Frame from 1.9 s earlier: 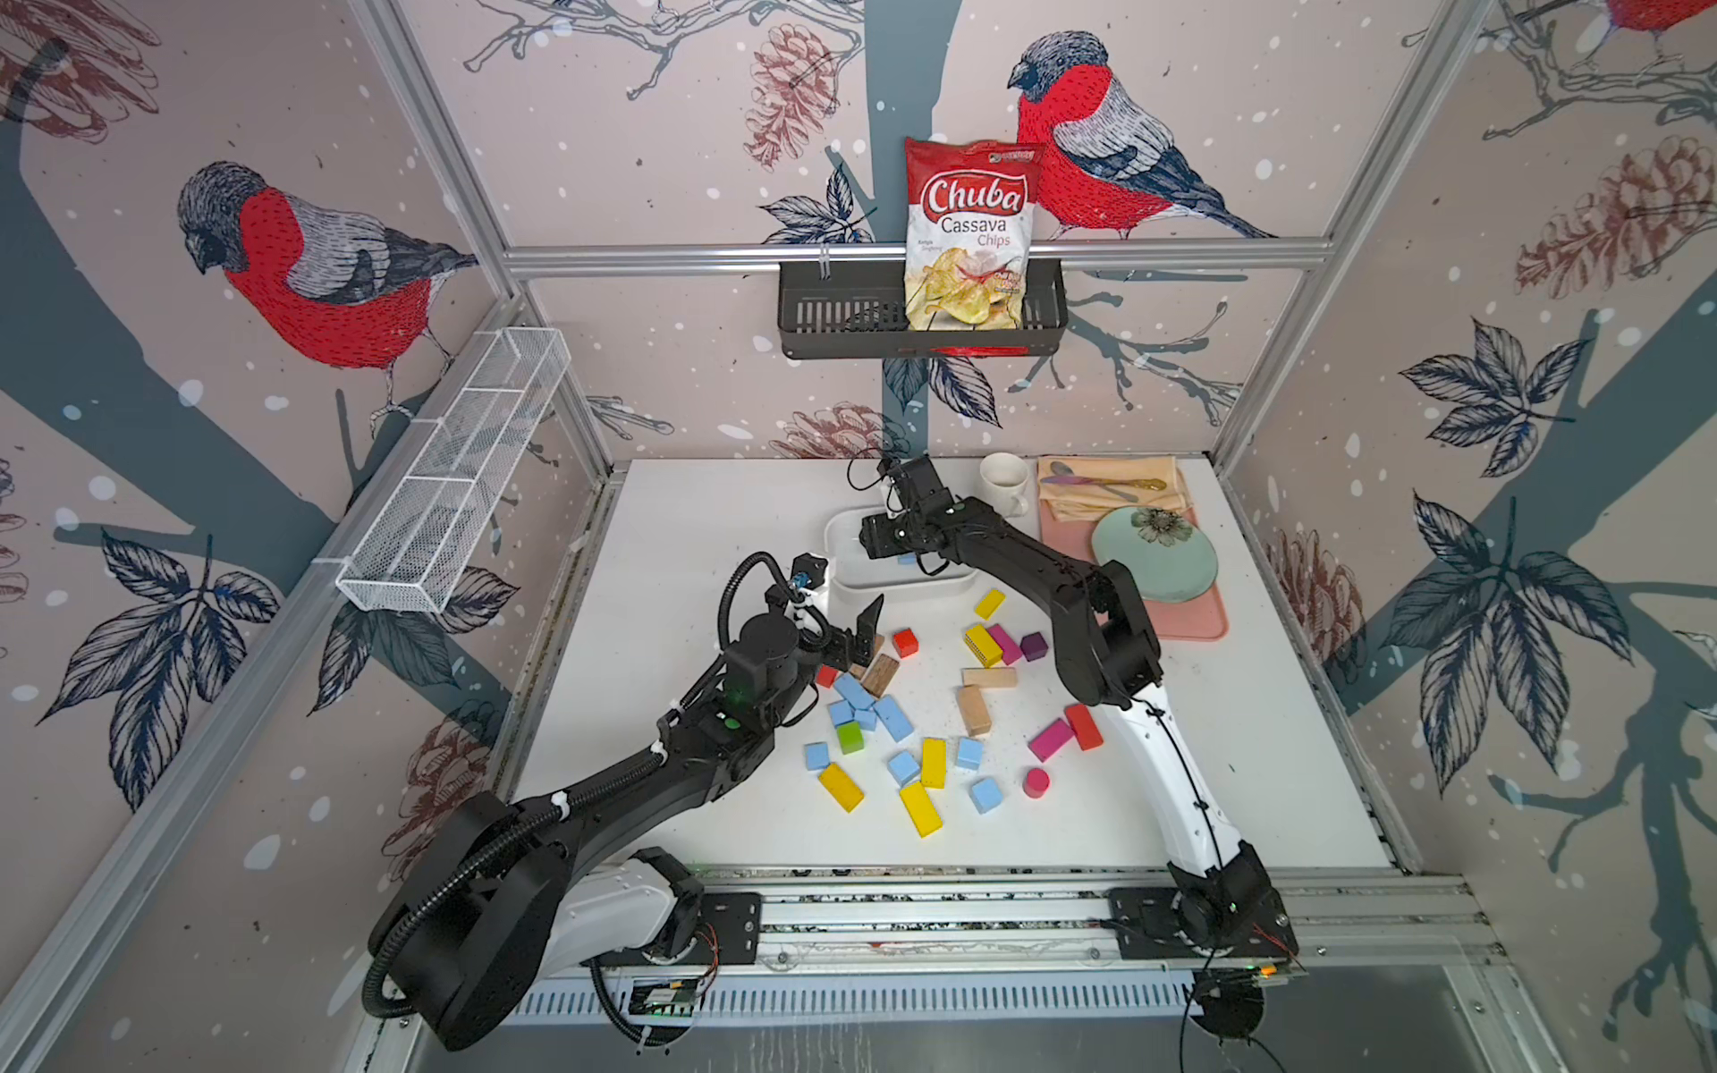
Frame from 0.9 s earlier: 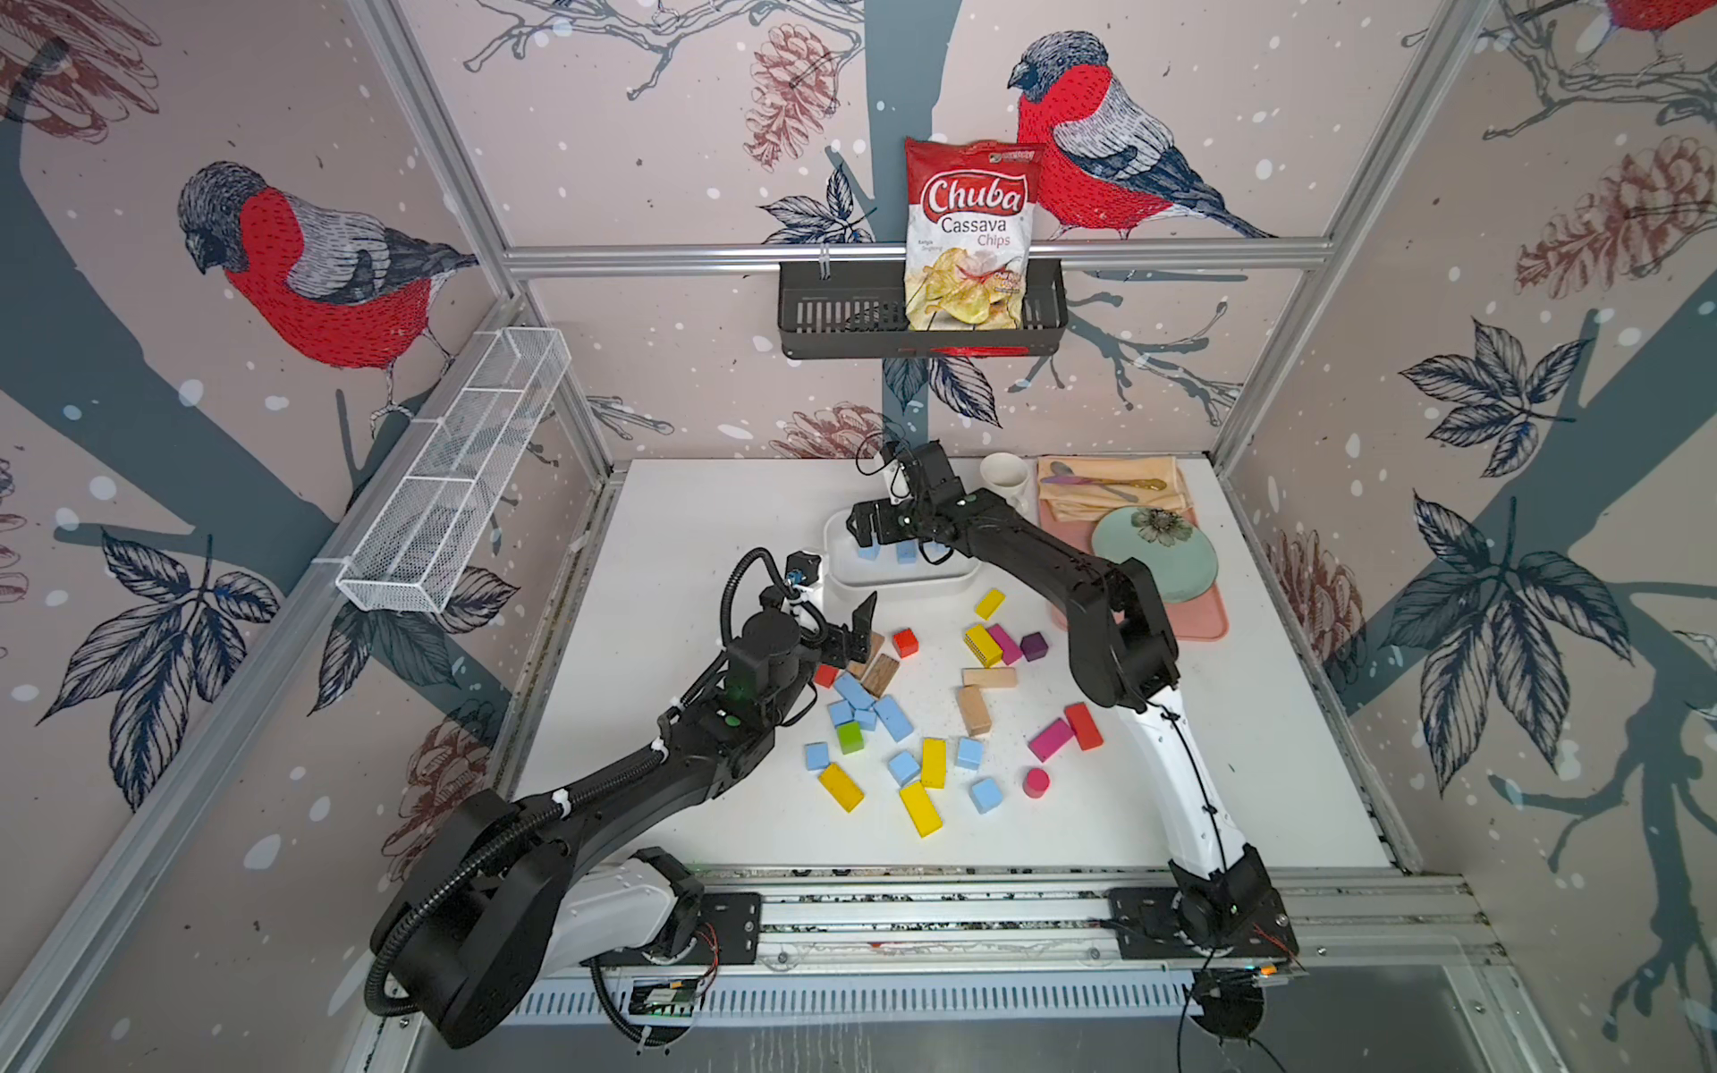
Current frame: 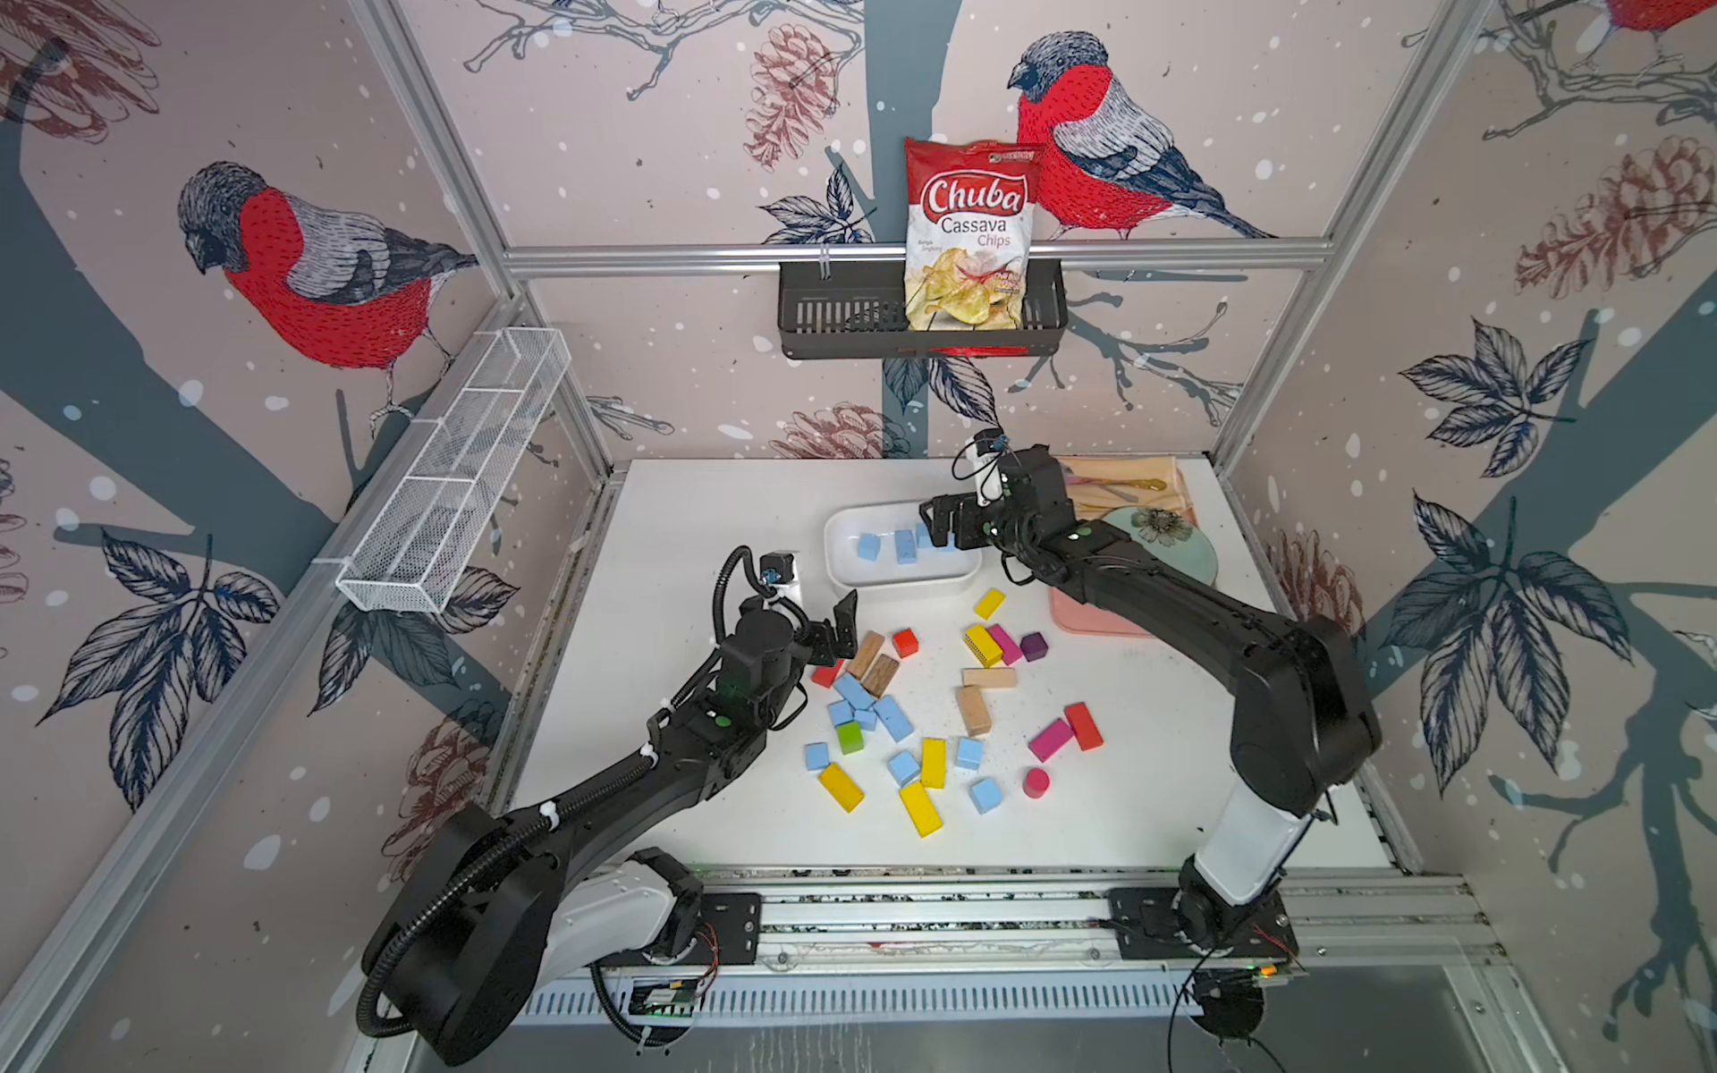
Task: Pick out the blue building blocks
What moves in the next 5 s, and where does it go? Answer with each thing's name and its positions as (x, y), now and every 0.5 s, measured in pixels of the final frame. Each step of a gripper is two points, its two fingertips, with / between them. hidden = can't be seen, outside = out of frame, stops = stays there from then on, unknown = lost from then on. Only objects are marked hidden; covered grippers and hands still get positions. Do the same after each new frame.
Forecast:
robot's left gripper: (788, 588)/(854, 593) (840, 596)/(898, 615) (853, 635)/(900, 655) (845, 673)/(888, 690) (849, 702)/(888, 717) (852, 708)/(879, 719) (852, 708)/(869, 714) (856, 645)/(876, 650) (859, 558)/(879, 561) (855, 519)/(873, 520) (846, 522)/(864, 522)
robot's right gripper: (922, 509)/(978, 502) (960, 554)/(1015, 542) (942, 638)/(988, 606) (930, 674)/(974, 634) (929, 674)/(973, 633) (926, 675)/(970, 633) (926, 675)/(971, 634) (926, 672)/(971, 631) (932, 667)/(979, 626) (941, 664)/(990, 624) (943, 662)/(993, 623)

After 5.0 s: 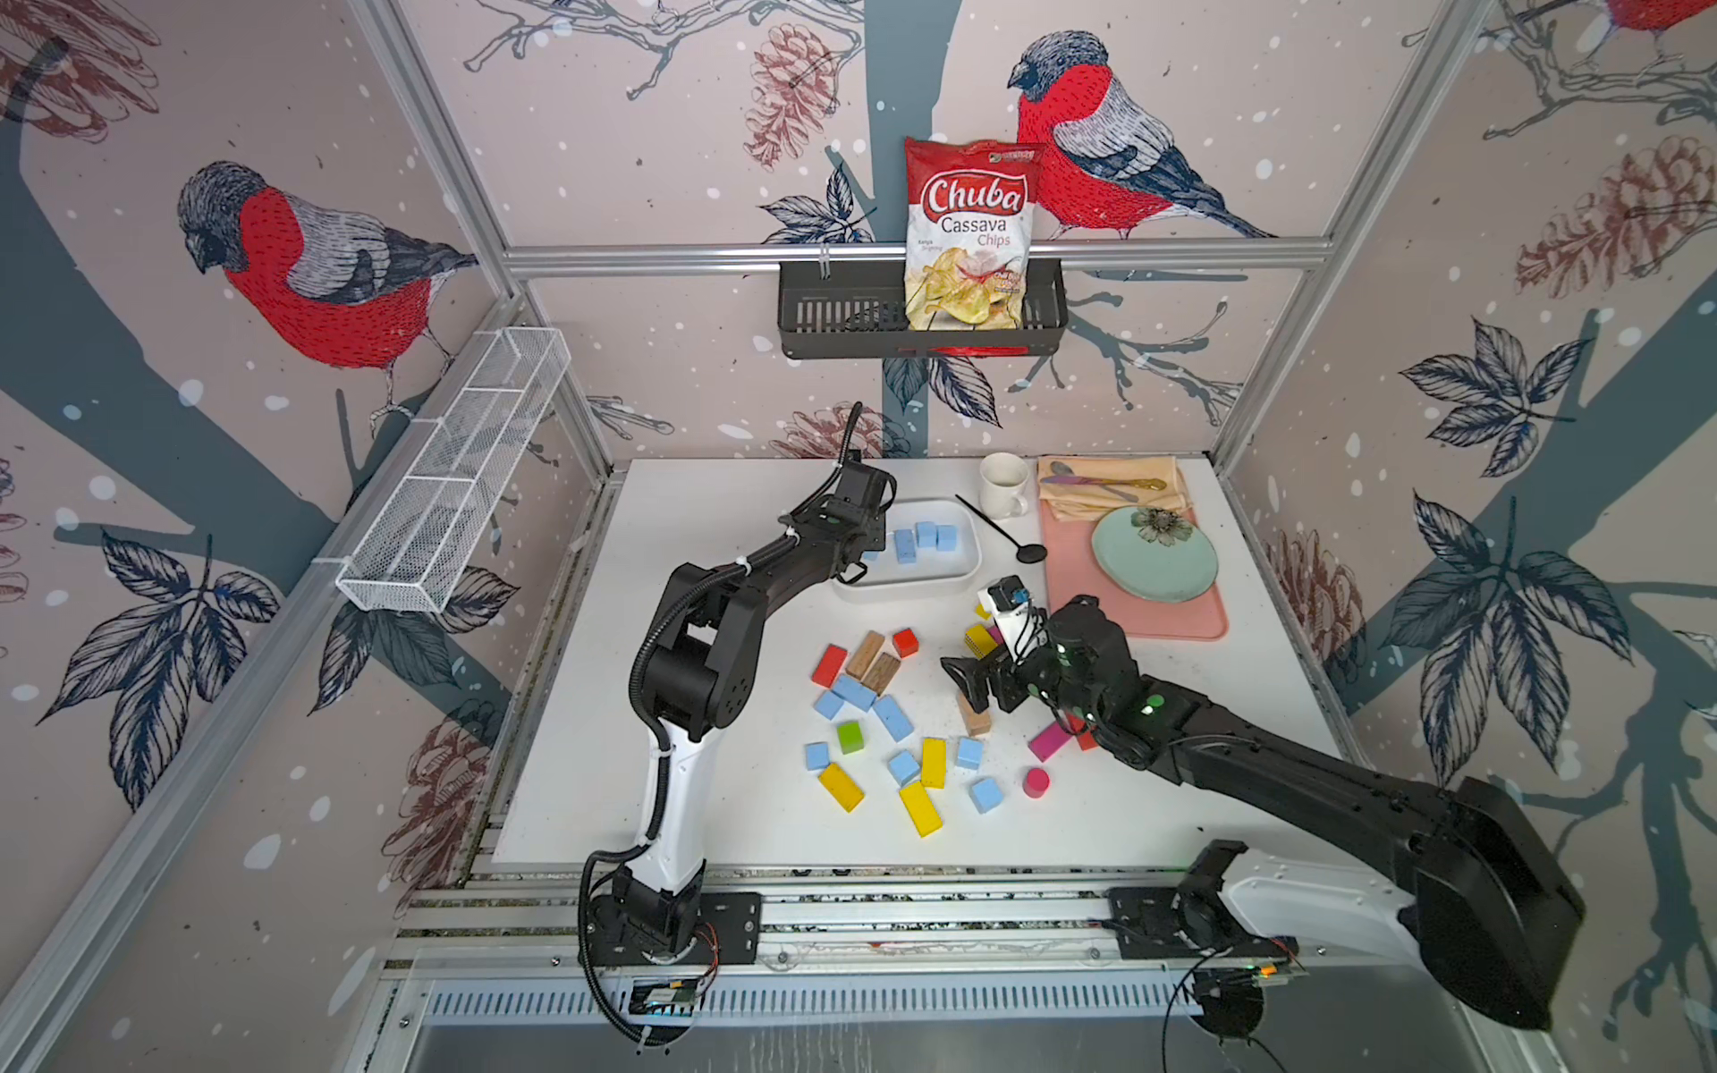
robot's left gripper: (846, 522)/(864, 522) (842, 522)/(866, 522) (834, 516)/(869, 515) (816, 557)/(861, 559) (816, 590)/(866, 600) (814, 611)/(862, 625) (816, 626)/(873, 646) (820, 652)/(871, 671) (811, 693)/(856, 710) (814, 705)/(849, 718) (823, 701)/(841, 707)

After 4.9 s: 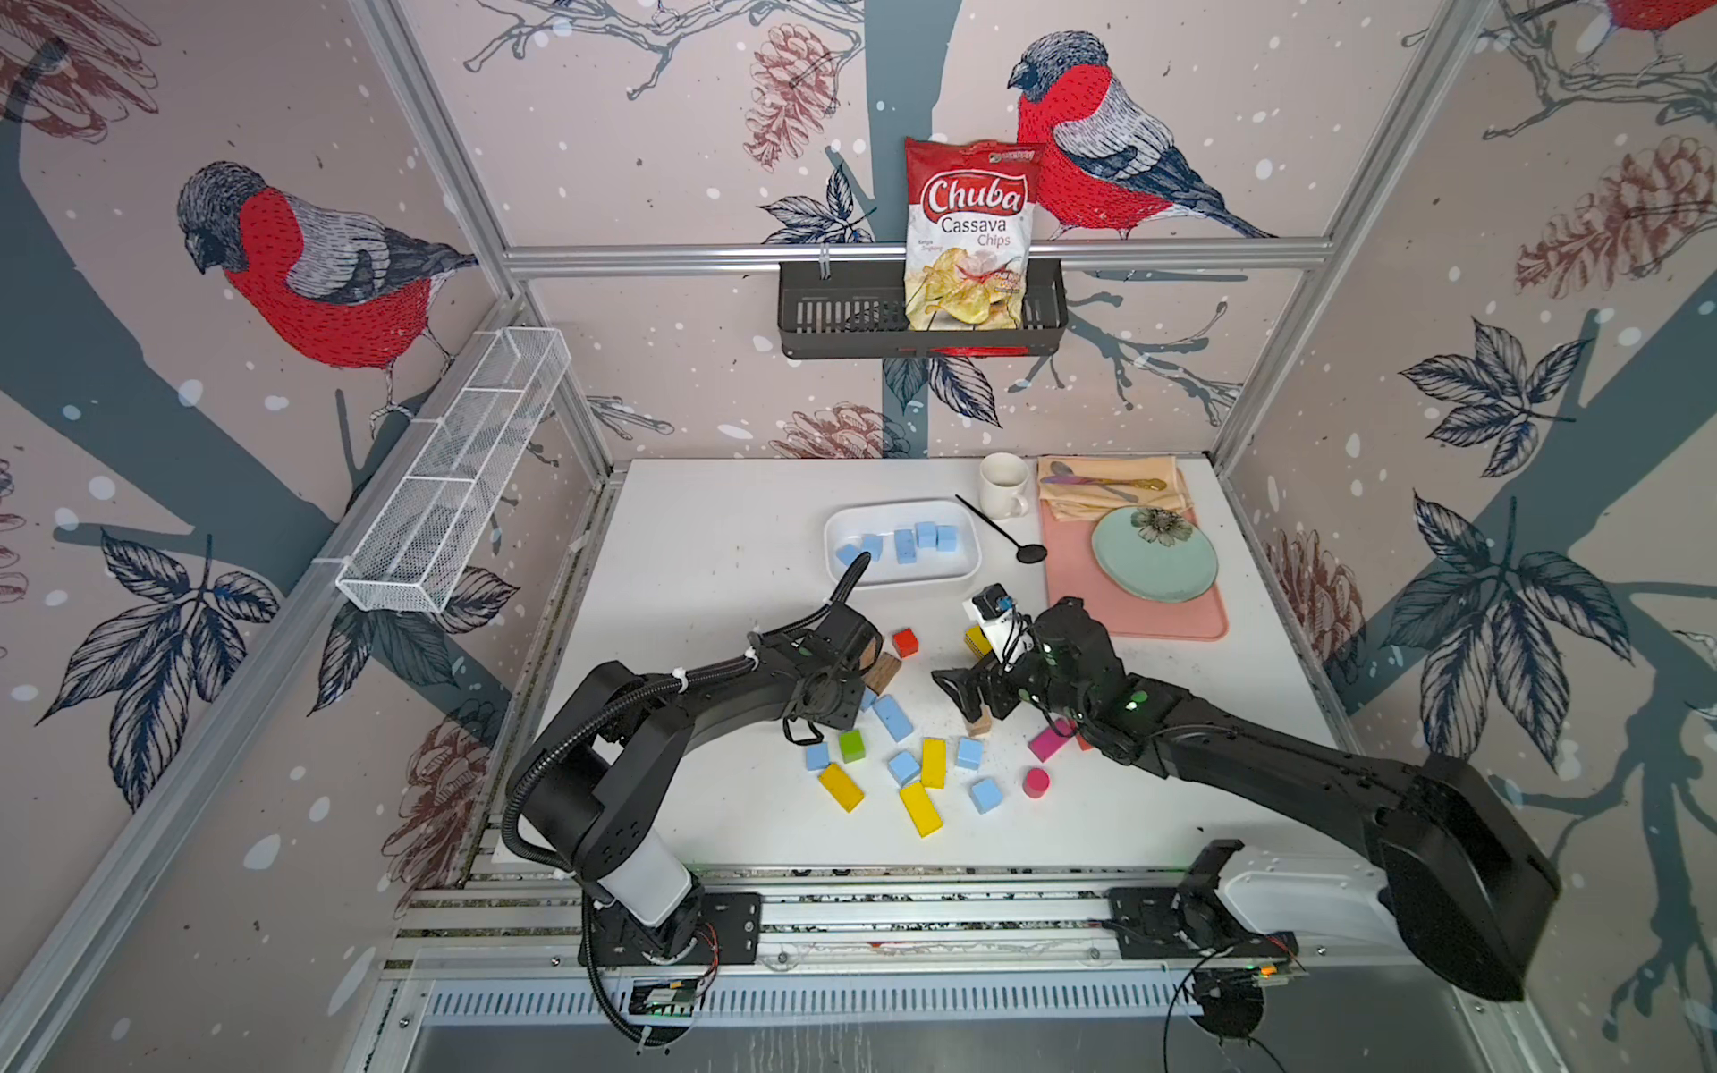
robot's left gripper: (822, 701)/(843, 708) (823, 694)/(842, 699) (828, 641)/(847, 644) (854, 540)/(872, 540) (881, 516)/(898, 516) (929, 528)/(945, 529) (951, 539)/(966, 539) (947, 543)/(977, 543) (927, 540)/(964, 542) (881, 552)/(932, 564) (856, 560)/(916, 582)
robot's right gripper: (934, 675)/(980, 634) (936, 676)/(983, 635) (937, 673)/(985, 632) (940, 664)/(989, 623) (948, 657)/(1001, 619) (978, 639)/(1039, 613) (991, 632)/(1052, 612) (990, 633)/(1051, 614) (985, 638)/(1044, 618) (953, 665)/(1008, 635) (939, 725)/(996, 692)

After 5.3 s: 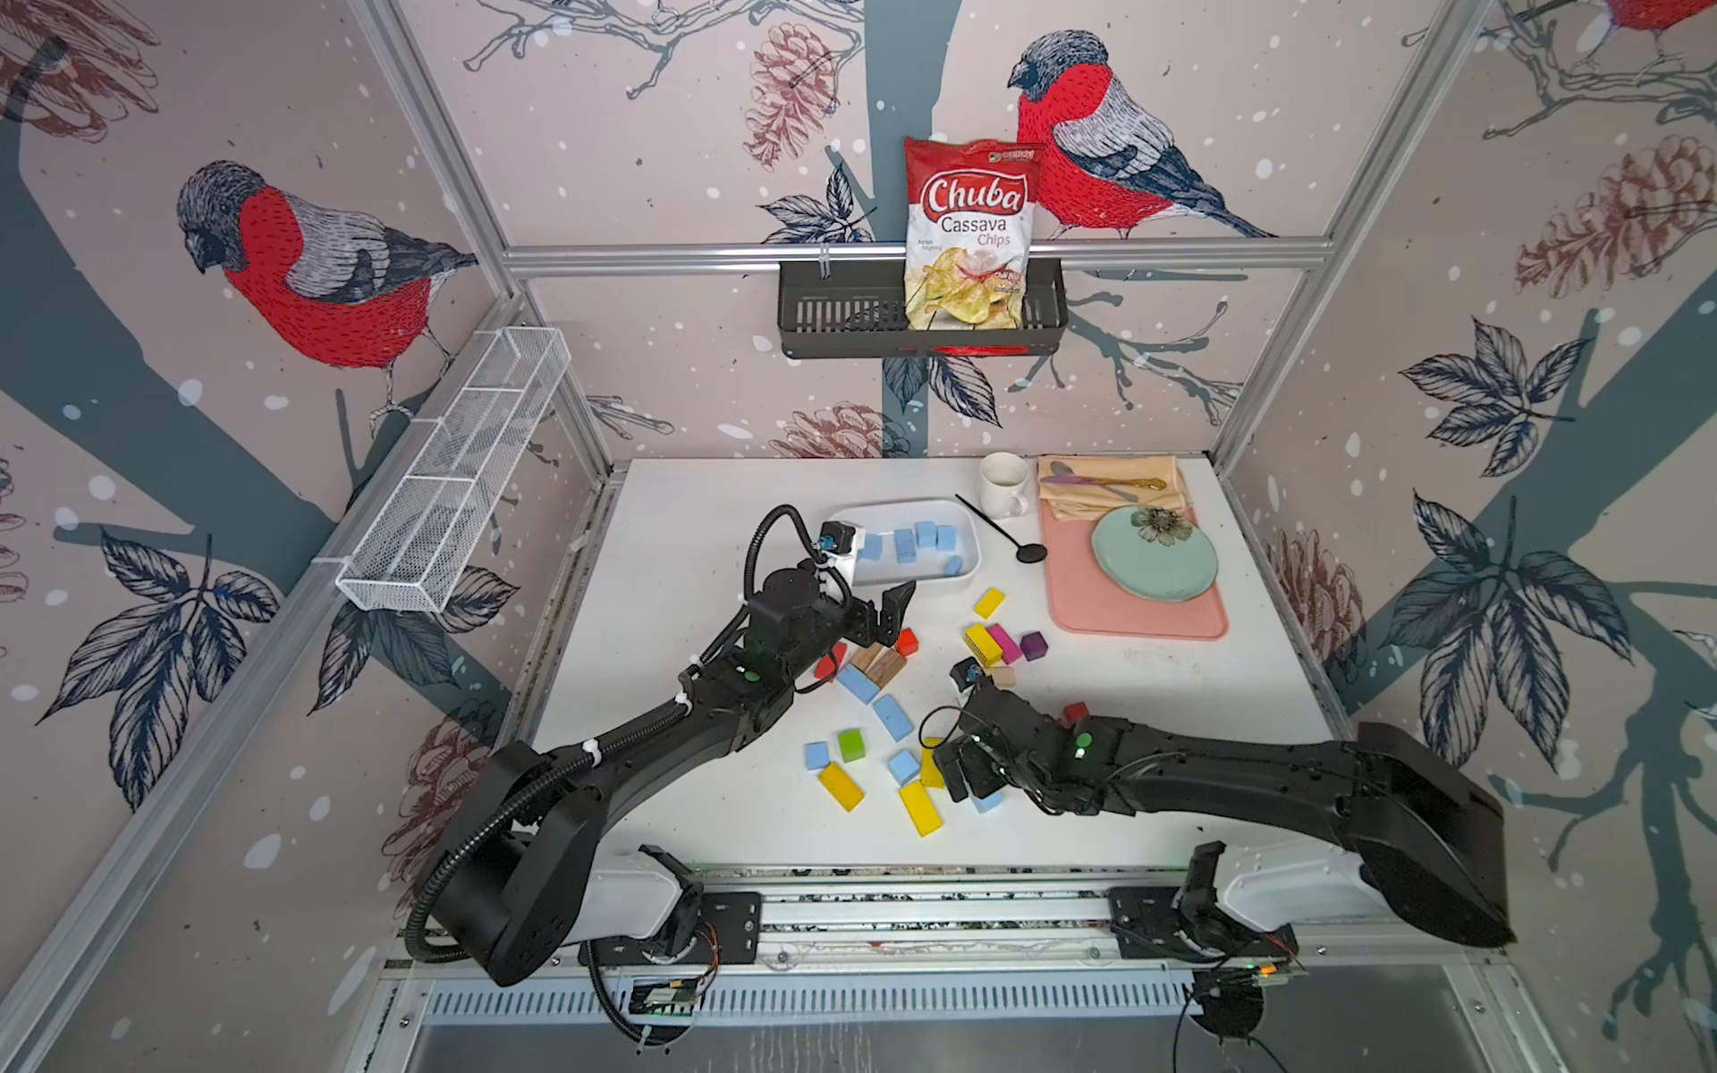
robot's right gripper: (936, 758)/(994, 725) (942, 760)/(995, 739) (972, 748)/(1002, 739) (984, 735)/(1004, 729) (1010, 675)/(1031, 673) (1008, 603)/(1027, 603) (964, 562)/(982, 561) (930, 549)/(948, 548) (911, 556)/(933, 554) (895, 556)/(943, 550) (886, 564)/(938, 556)

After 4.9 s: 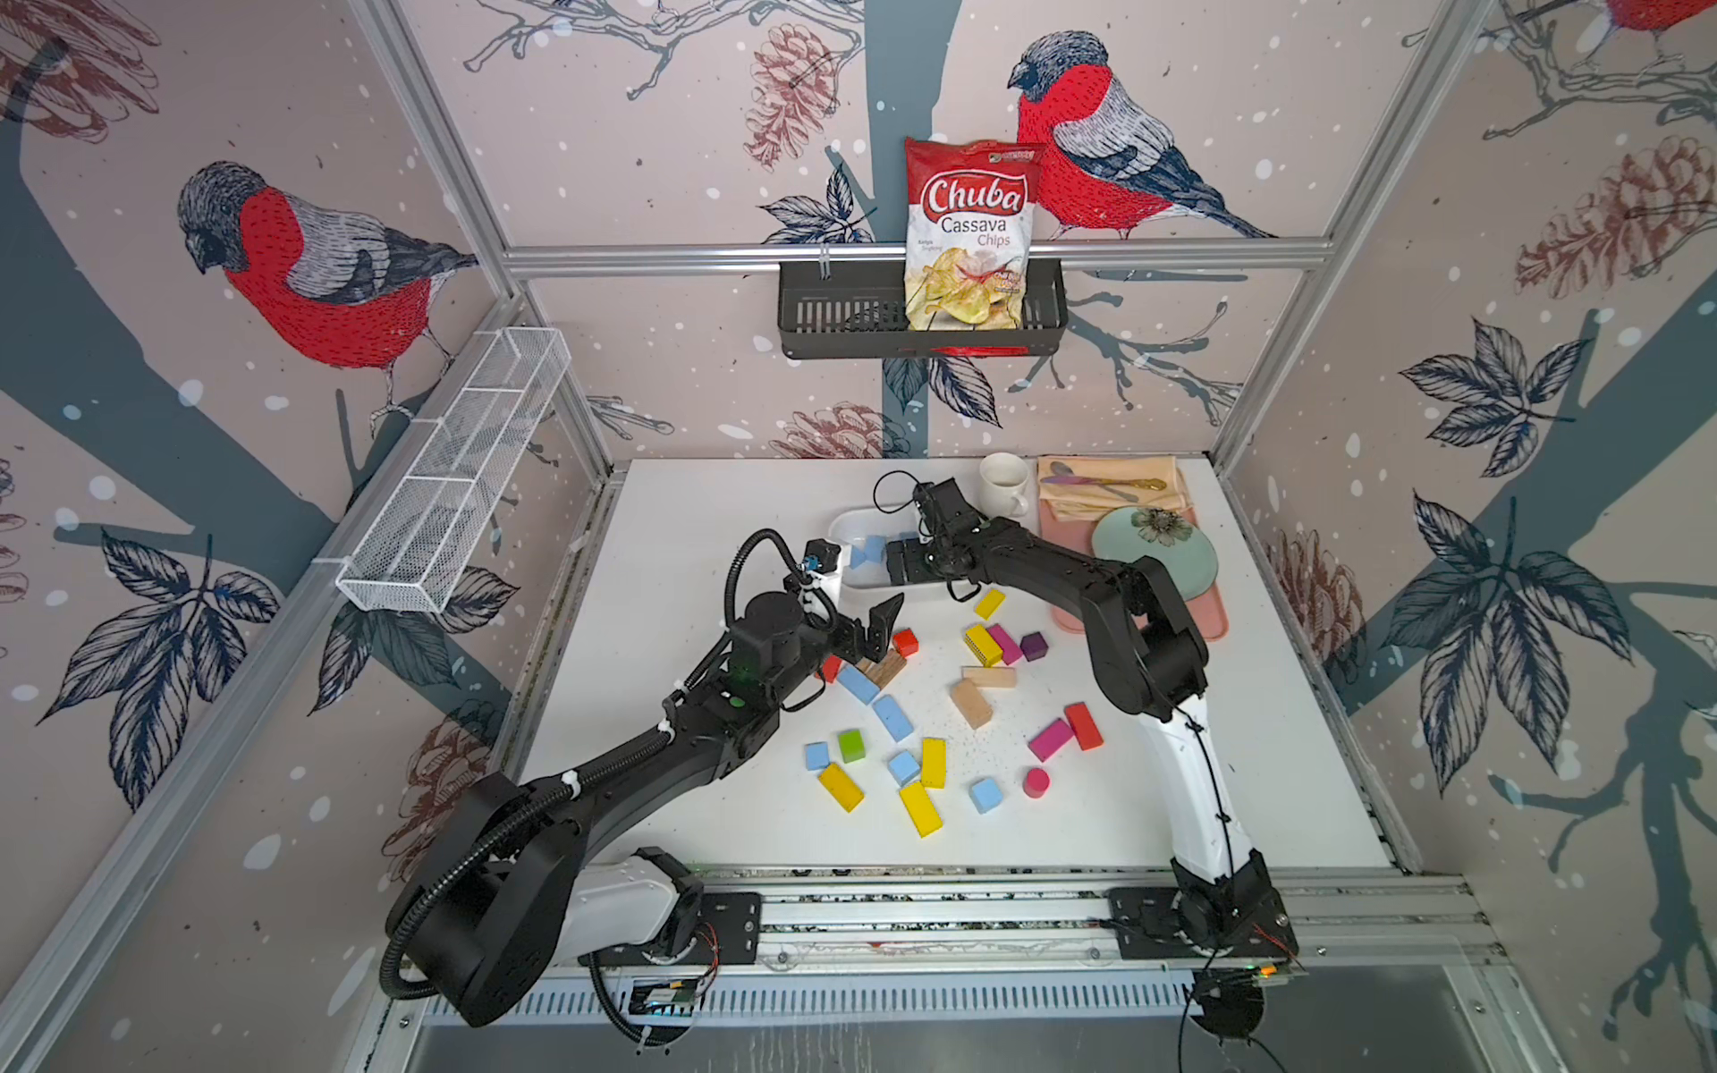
robot's left gripper: (841, 570)/(901, 596) (838, 569)/(898, 594) (835, 572)/(896, 595) (840, 578)/(900, 602) (850, 604)/(907, 627) (845, 635)/(896, 662) (840, 660)/(888, 686) stops
robot's right gripper: (886, 566)/(940, 558) (883, 546)/(936, 538) (901, 538)/(957, 524) (930, 593)/(984, 566) (942, 611)/(996, 583) (944, 624)/(998, 595) stops

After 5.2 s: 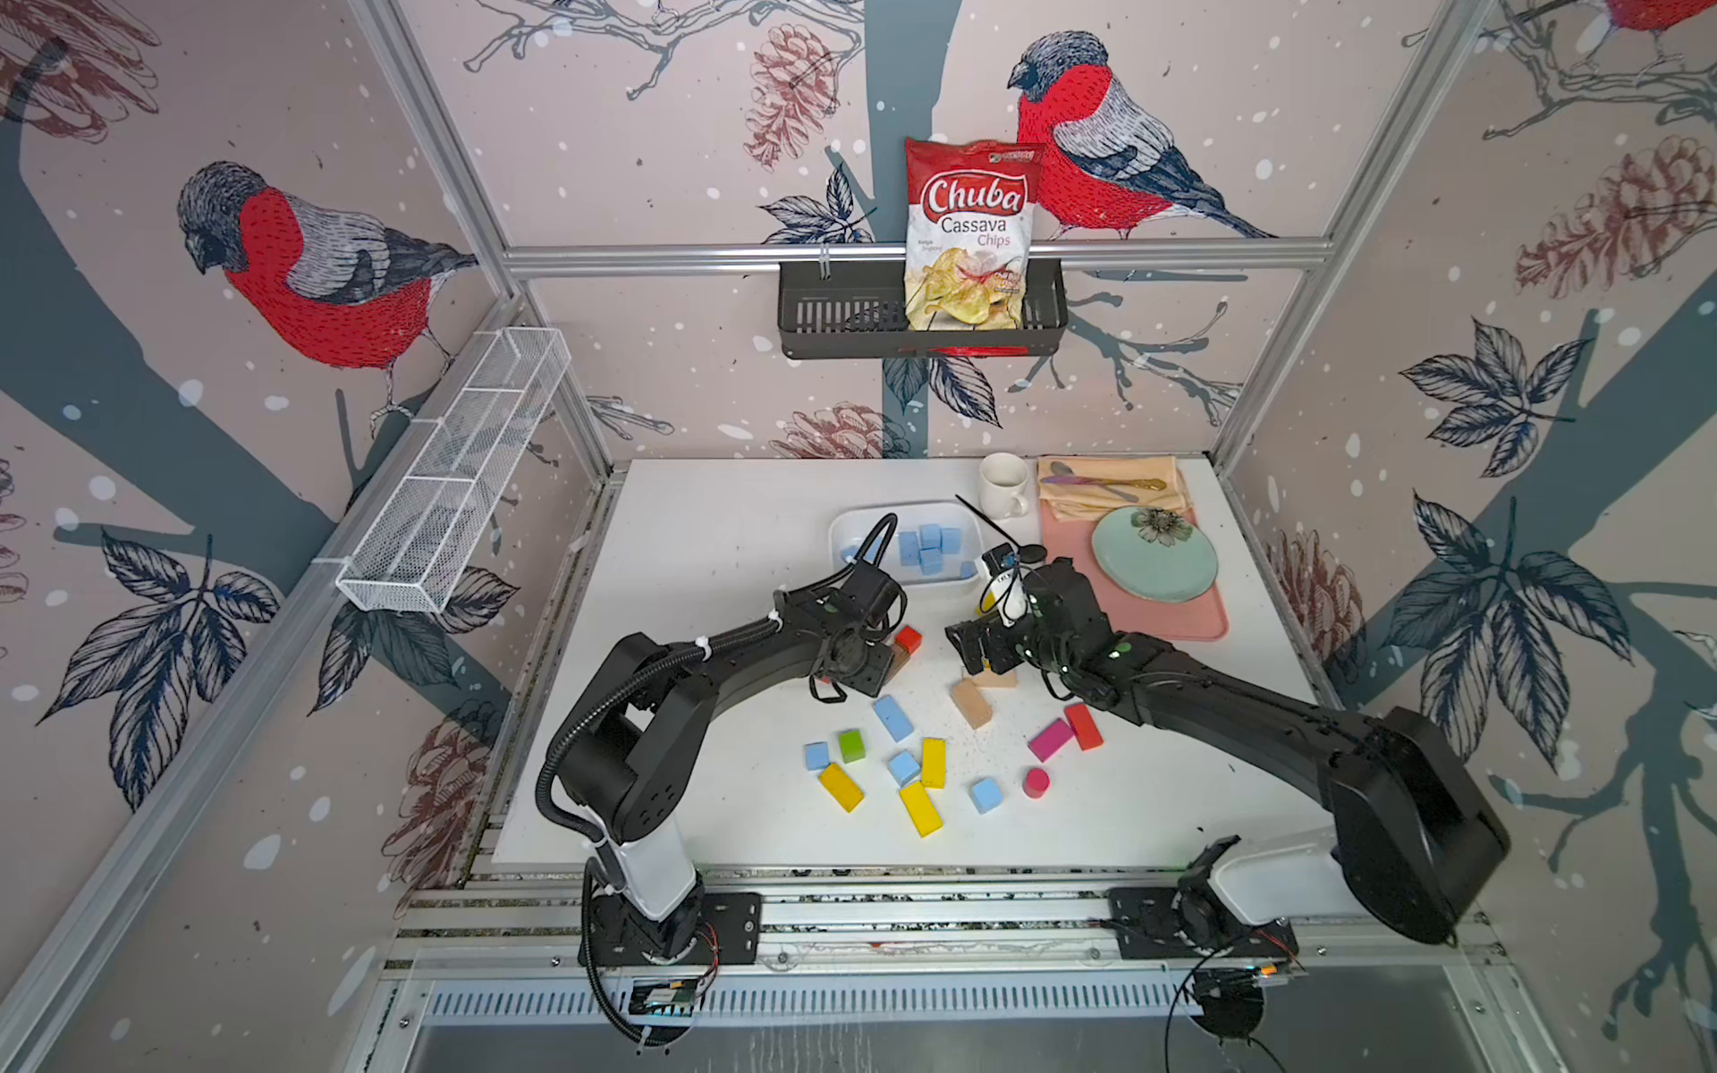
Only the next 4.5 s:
robot's left gripper: (842, 660)/(878, 676) (852, 583)/(891, 593) (868, 537)/(906, 541) (877, 545)/(914, 546) (885, 558)/(921, 559) (880, 559)/(926, 561) (874, 551)/(926, 555) (854, 568)/(910, 577) (825, 568)/(886, 576) (787, 568)/(852, 568)
robot's right gripper: (948, 632)/(1002, 604) (956, 627)/(1012, 601) (968, 623)/(1026, 599) (976, 620)/(1036, 598) (977, 621)/(1037, 599) (977, 621)/(1037, 600) (977, 620)/(1036, 600) (963, 628)/(1020, 604) (919, 665)/(971, 629) (893, 699)/(938, 658)

